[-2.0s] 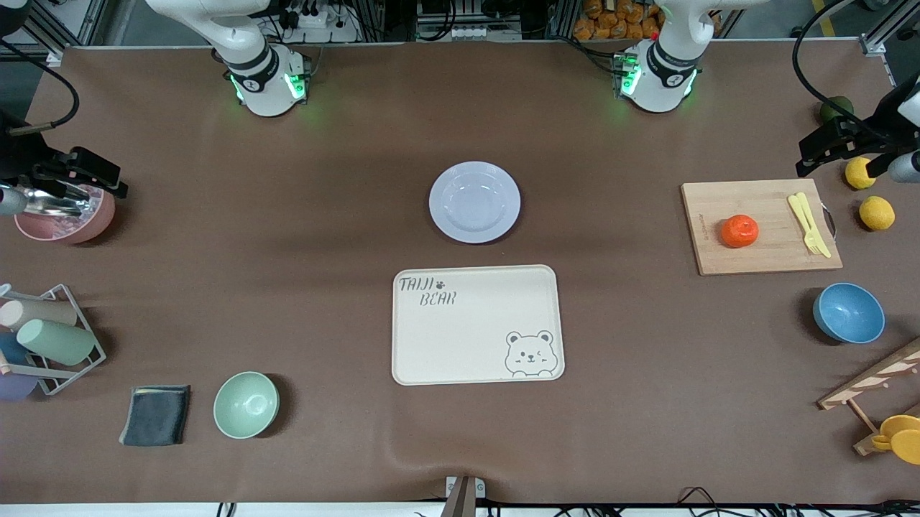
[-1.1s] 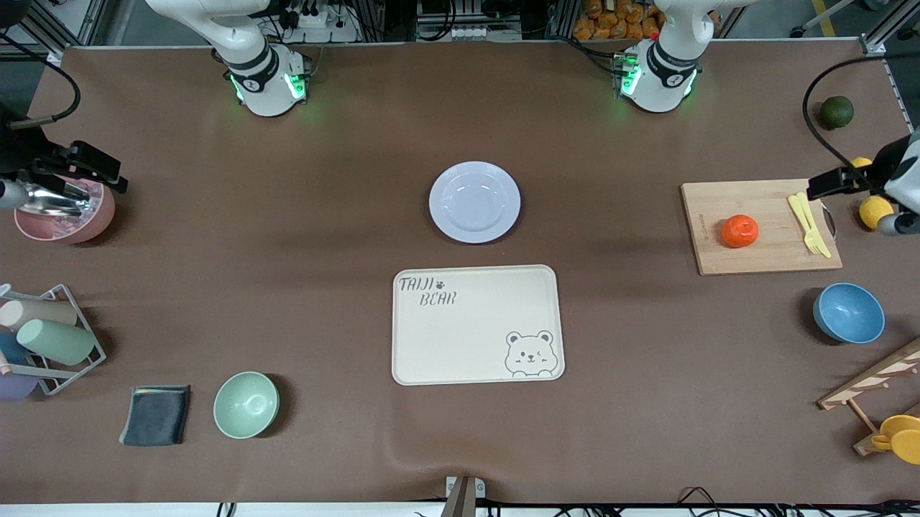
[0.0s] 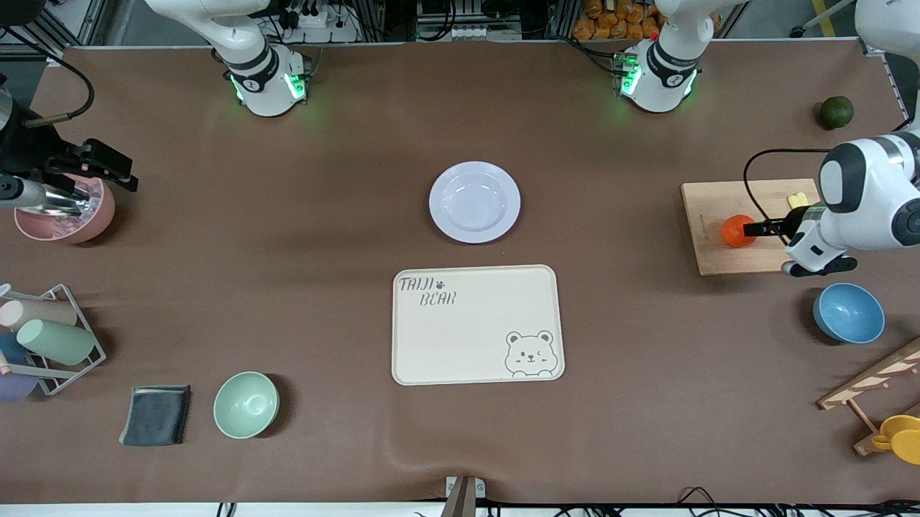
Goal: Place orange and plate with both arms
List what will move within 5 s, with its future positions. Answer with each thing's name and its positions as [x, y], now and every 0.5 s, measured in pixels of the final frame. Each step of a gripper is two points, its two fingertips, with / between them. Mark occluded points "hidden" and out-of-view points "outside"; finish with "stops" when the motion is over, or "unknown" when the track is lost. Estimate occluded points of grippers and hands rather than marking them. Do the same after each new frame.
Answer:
orange: [739, 231] [739, 231] [739, 231] [739, 231] [722, 228] [633, 211] [514, 191] [492, 195] [475, 203] stops
robot's left gripper: [747, 229]/[785, 224] [739, 231]/[776, 226] [733, 232]/[769, 227] [723, 232]/[758, 226] [717, 232]/[742, 228] [618, 215]/[647, 208] [487, 196]/[513, 185] [456, 197]/[479, 185] [462, 213]/[493, 195] [522, 235]/[560, 211] [601, 232]/[649, 212]
robot's right gripper: [76, 188]/[134, 186] [76, 188]/[134, 186] [85, 188]/[143, 185] [118, 190]/[176, 183] [198, 199]/[243, 188] [262, 206]/[301, 195] [269, 211]/[307, 201] stops

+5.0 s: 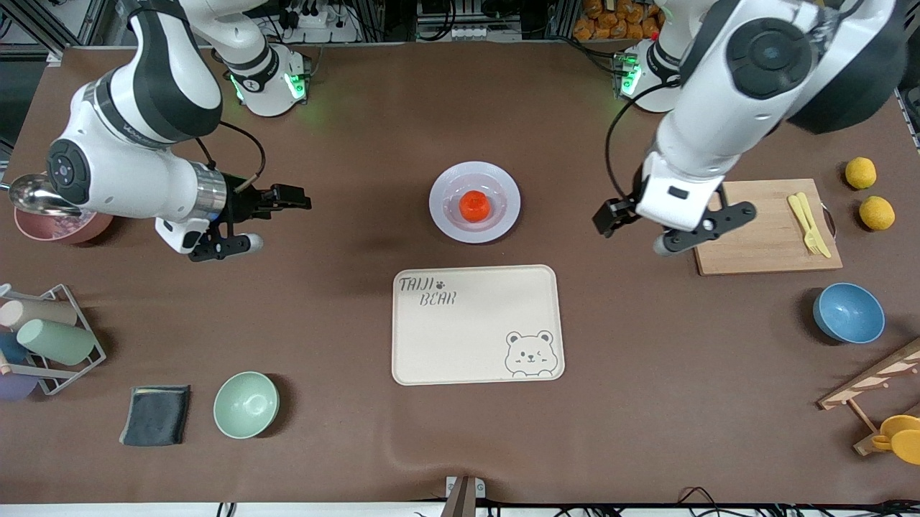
robot's left gripper: [608, 231]/[657, 212] [728, 226]/[788, 219] [783, 216]/[845, 212] [778, 193]/[841, 189] [771, 182]/[831, 179] [769, 182]/[830, 179] [766, 182]/[825, 179] [763, 184]/[822, 181] [759, 189]/[816, 186] stops
robot's right gripper: [271, 213]/[308, 204] [272, 214]/[309, 204] [284, 216]/[322, 206] [304, 218]/[341, 208] [307, 217]/[343, 208] [335, 211]/[368, 203] [340, 211]/[373, 203] [378, 204]/[408, 199] [392, 201]/[416, 193] [417, 203]/[437, 196] [431, 199]/[451, 193]

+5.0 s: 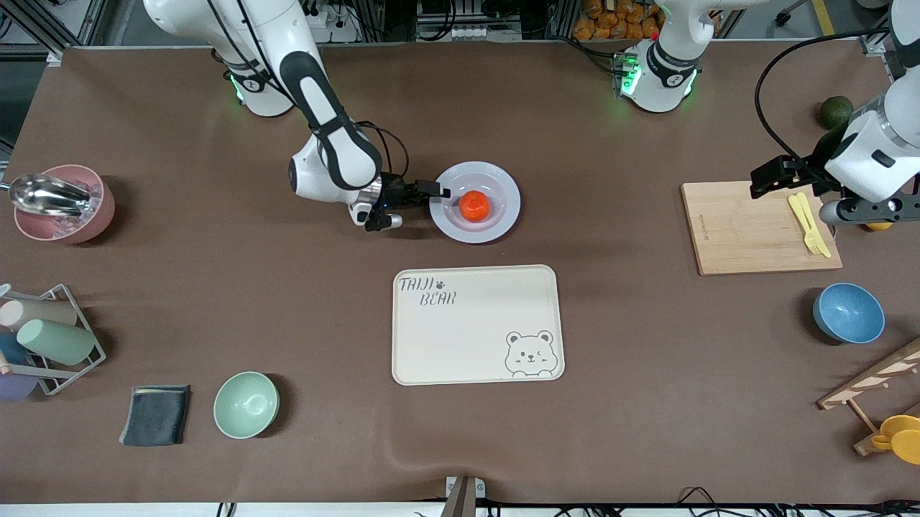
orange: [474, 205] [474, 205] [482, 209] [494, 225] [494, 267] [480, 305] [464, 324] stops
pale lavender plate: [474, 201] [474, 201] [483, 204] [495, 220] [497, 261] [485, 300] [468, 319] stops
robot's right gripper: [430, 199]/[450, 193] [445, 198]/[458, 193] [456, 199]/[458, 198] [471, 212]/[473, 211] [472, 252]/[474, 252] [460, 285]/[462, 285] [444, 304]/[446, 305] [441, 305]/[449, 307] [404, 316]/[429, 313] [363, 321]/[391, 314] [281, 308]/[313, 295]

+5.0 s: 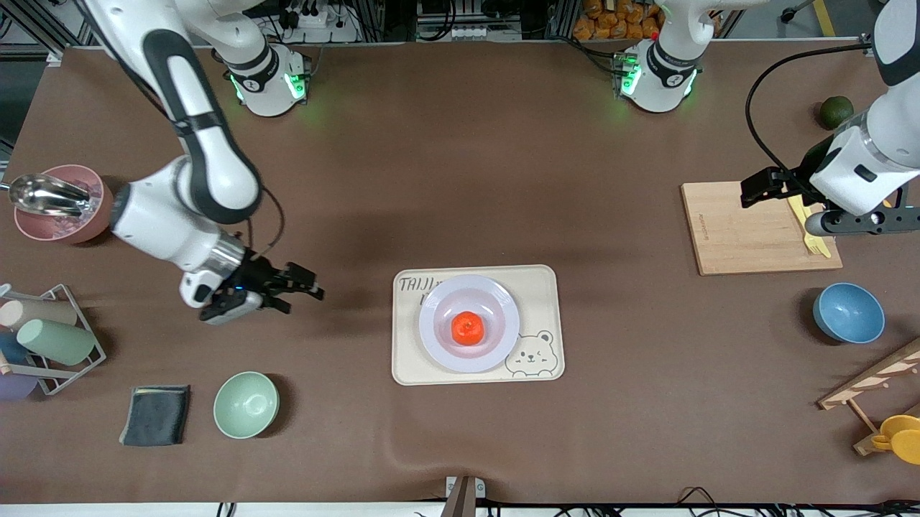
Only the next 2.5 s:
robot's left gripper: [745, 203]/[801, 201] [745, 203]/[801, 201] [745, 205]/[800, 202] [744, 206]/[799, 204] [749, 204]/[806, 202] [772, 185]/[832, 182]
robot's right gripper: [286, 309]/[318, 296] [188, 262]/[226, 250] [83, 221]/[135, 216] [45, 196]/[104, 196] stops

